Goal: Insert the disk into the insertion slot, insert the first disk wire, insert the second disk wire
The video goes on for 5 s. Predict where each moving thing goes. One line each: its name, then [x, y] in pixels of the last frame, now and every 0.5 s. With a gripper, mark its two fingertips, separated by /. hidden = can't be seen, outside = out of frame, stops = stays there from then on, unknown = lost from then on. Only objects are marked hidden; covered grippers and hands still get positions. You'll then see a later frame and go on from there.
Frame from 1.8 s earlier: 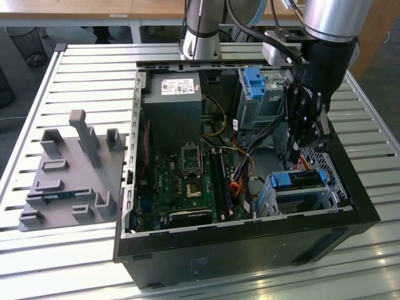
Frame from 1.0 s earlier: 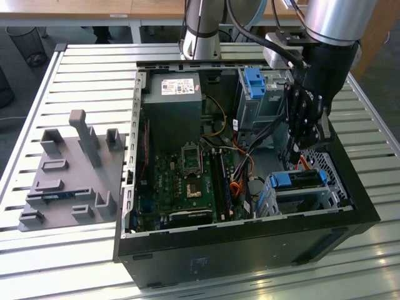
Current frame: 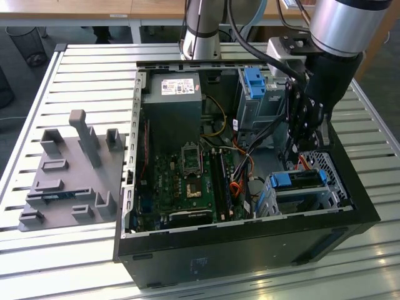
black two-finger gripper: [287, 163]/[284, 154] [288, 165]/[286, 157] [289, 168]/[287, 160] [290, 171]/[288, 163] [291, 173]/[288, 165] [291, 175]/[289, 167] [292, 175]/[289, 167] [293, 176]/[290, 168] stops

